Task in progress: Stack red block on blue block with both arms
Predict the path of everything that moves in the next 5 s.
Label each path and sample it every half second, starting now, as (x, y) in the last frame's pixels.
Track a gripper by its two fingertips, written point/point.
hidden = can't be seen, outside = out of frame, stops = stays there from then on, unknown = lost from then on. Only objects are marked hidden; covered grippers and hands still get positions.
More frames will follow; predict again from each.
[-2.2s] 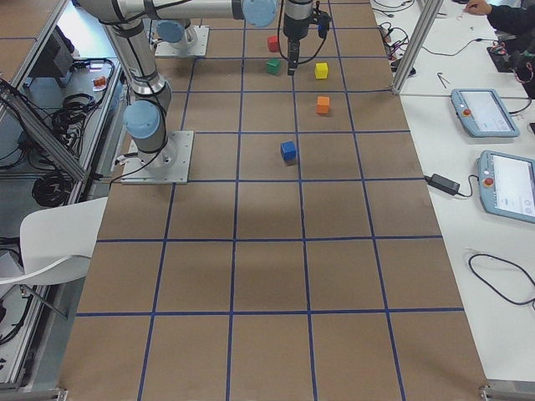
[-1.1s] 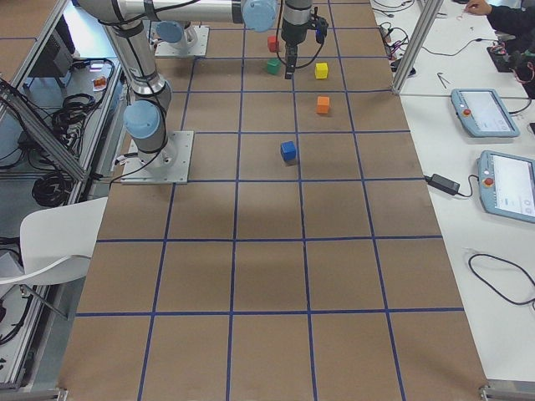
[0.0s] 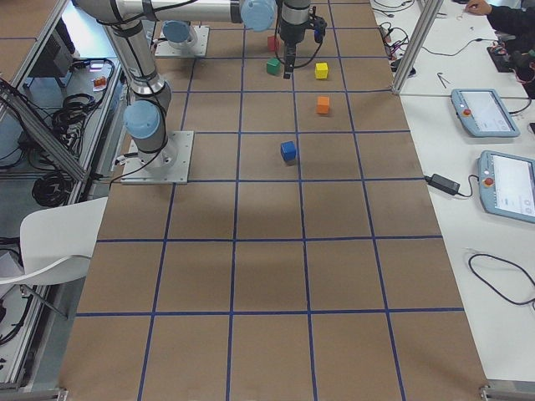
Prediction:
red block: (273, 43) hidden hidden hidden hidden hidden (284, 86) stops
robot's left gripper: (279, 21)/(280, 32) (276, 32)/(277, 42) (277, 40)/(277, 46) (290, 30)/(289, 36) (301, 38)/(299, 45) (295, 67)/(293, 74) (290, 82)/(288, 90) (297, 70)/(296, 82) (304, 25)/(303, 37) outside outside

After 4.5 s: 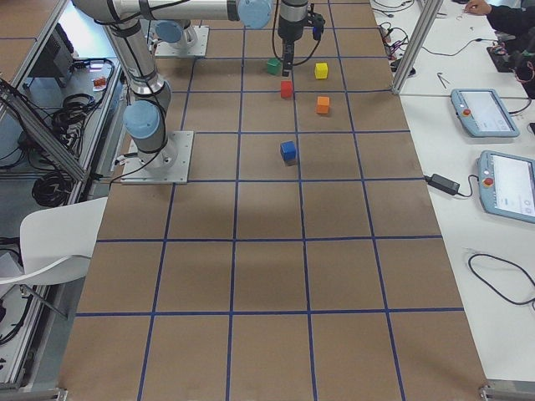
robot's right gripper: (286, 58)/(285, 76) (287, 58)/(287, 75) (287, 59)/(287, 76) (288, 57)/(288, 74) (294, 56)/(294, 73) (292, 54)/(291, 70) (286, 63)/(285, 78) (285, 74)/(284, 89) (285, 78)/(285, 92) (285, 82)/(285, 95) (288, 81)/(288, 90)

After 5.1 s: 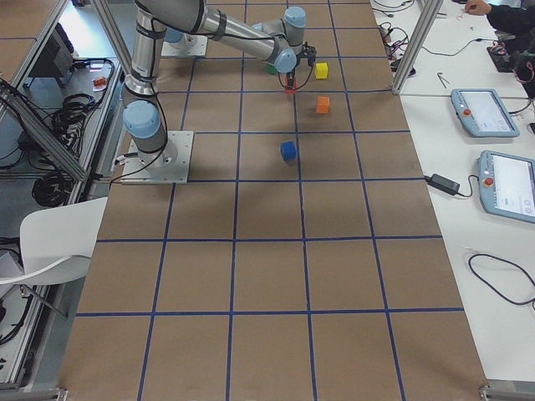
red block: (290, 86) (300, 79) (305, 100) (302, 123) (299, 133) (296, 136) (294, 139) (291, 140) stops
robot's right gripper: (290, 79)/(289, 87) (301, 72)/(299, 81) (305, 94)/(305, 103) (303, 120)/(304, 131) (296, 127)/(298, 138) (294, 132)/(298, 143) (292, 133)/(295, 143) (286, 134)/(290, 144) stops

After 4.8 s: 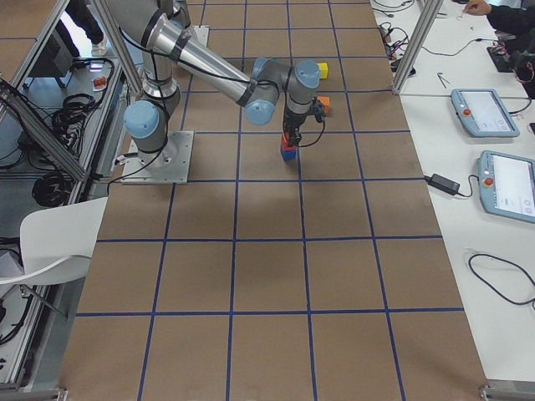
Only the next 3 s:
robot's right gripper: (287, 135)/(290, 146) (286, 135)/(290, 146) (287, 130)/(292, 148) (295, 116)/(299, 135) (301, 78)/(303, 96) (298, 62)/(296, 78) (283, 61)/(280, 77)

